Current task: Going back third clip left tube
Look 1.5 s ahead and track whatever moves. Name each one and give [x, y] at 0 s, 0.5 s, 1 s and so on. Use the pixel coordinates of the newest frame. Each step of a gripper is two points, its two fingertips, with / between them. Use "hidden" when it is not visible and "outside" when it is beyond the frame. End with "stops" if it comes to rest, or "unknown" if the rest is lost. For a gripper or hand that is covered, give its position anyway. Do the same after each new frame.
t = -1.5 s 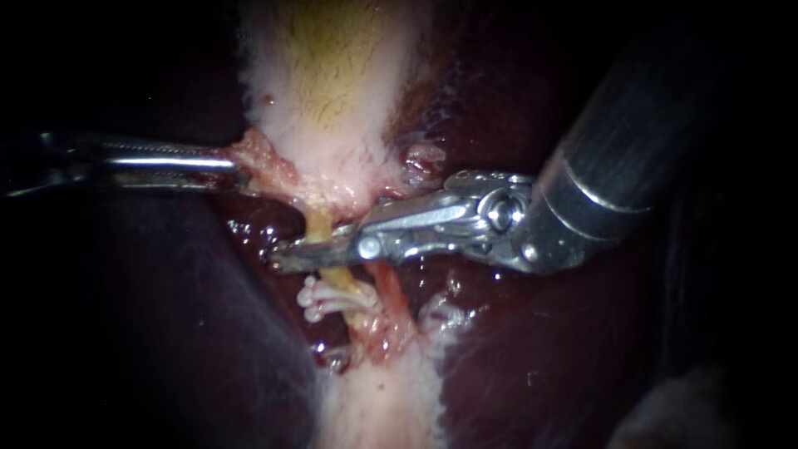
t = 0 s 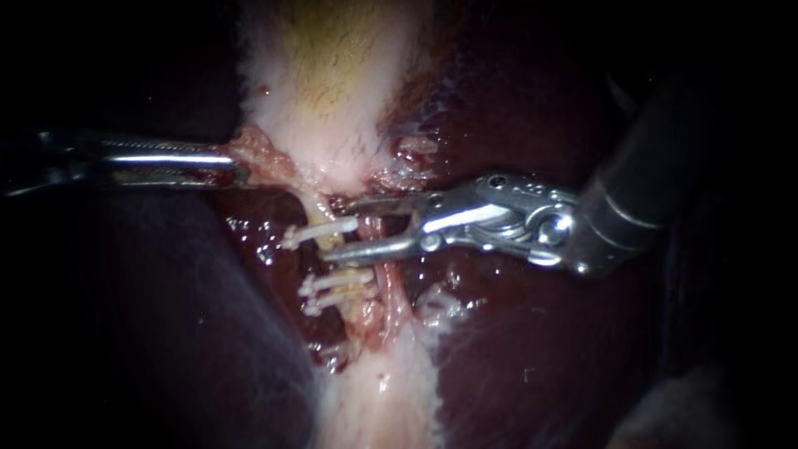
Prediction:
white surgical clip: [319, 232] [319, 233] [318, 234] [340, 234]
left gripper: [256, 161]/[253, 182] [256, 160]/[253, 182] [256, 160]/[253, 182] [291, 158]/[287, 181]
right gripper: [314, 207]/[323, 257] [393, 212]/[400, 274] [471, 217]/[476, 292] [475, 218]/[481, 293]

